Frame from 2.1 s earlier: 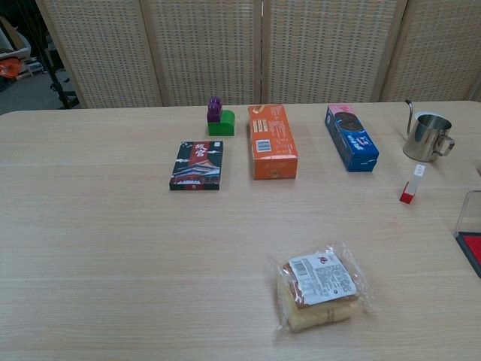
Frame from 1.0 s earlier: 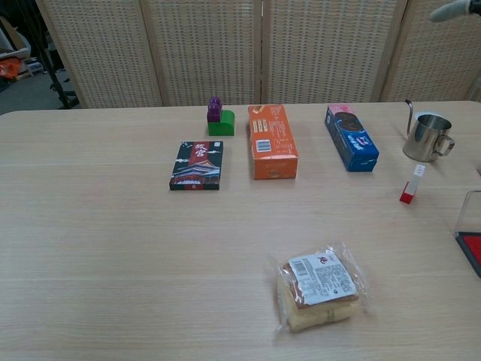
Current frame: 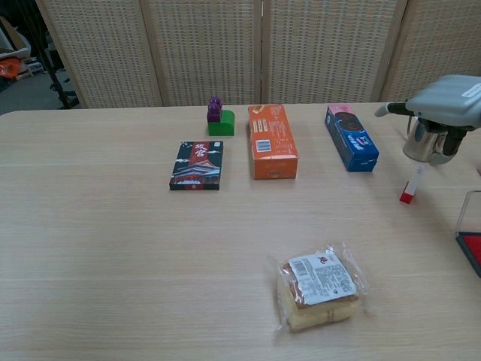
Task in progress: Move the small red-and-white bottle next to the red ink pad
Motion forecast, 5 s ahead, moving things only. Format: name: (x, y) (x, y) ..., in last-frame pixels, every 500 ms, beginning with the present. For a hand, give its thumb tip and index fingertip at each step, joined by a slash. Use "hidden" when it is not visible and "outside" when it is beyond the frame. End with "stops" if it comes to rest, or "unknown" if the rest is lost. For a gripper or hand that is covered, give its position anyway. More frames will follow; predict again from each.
small red-and-white bottle: (413, 184) (413, 184) (413, 184) (414, 183) (416, 179) (414, 175) stops
robot hand: (431, 162)/(376, 114) (428, 180)/(374, 131) (410, 183)/(362, 131) (407, 180)/(361, 128) (408, 171)/(368, 117) (409, 158)/(374, 103) (419, 155)/(384, 109) (424, 168)/(404, 138) (419, 170)/(403, 145) (415, 173)/(399, 151) (415, 172)/(402, 156)

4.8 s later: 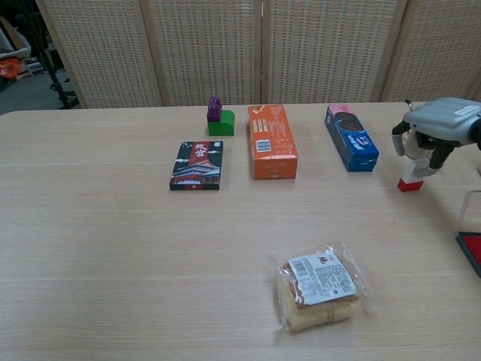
small red-and-white bottle: (414, 175) (413, 173) (413, 171) (410, 155) (434, 131) hidden hidden hidden hidden hidden hidden
robot hand: (416, 174)/(401, 155) (415, 168)/(405, 156) (416, 168)/(412, 159) (416, 151)/(412, 142) (443, 125)/(438, 114) outside outside outside outside outside outside

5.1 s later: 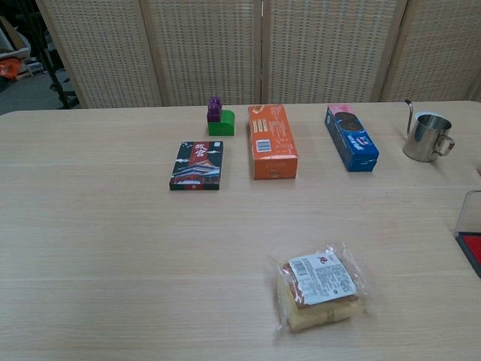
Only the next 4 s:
small red-and-white bottle: hidden (467, 224) (418, 232) (416, 237) (419, 241) stops
robot hand: outside (470, 220)/(468, 209) (425, 233)/(417, 221) (422, 238)/(414, 227) (424, 238)/(415, 229) (424, 235)/(409, 229) (434, 234)/(407, 226) (444, 229)/(406, 215) outside

